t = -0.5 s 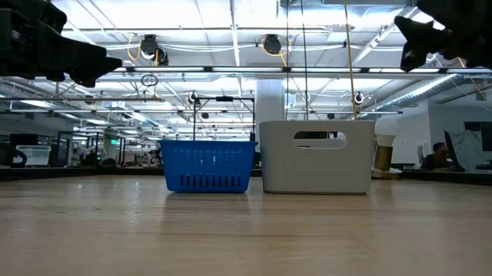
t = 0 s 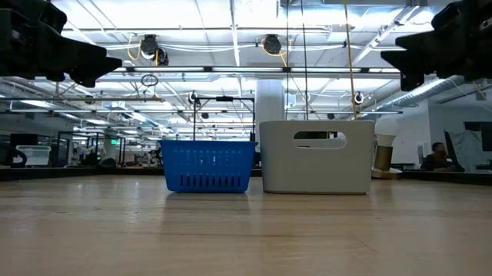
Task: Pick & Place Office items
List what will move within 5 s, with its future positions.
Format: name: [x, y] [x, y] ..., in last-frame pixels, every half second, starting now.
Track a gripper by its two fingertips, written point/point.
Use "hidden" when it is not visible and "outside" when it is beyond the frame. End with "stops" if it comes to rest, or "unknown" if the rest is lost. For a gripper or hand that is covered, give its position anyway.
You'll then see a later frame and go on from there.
robot's right gripper: [394, 63]/[382, 73] [392, 82]/[381, 89] [392, 89]/[381, 96] stops

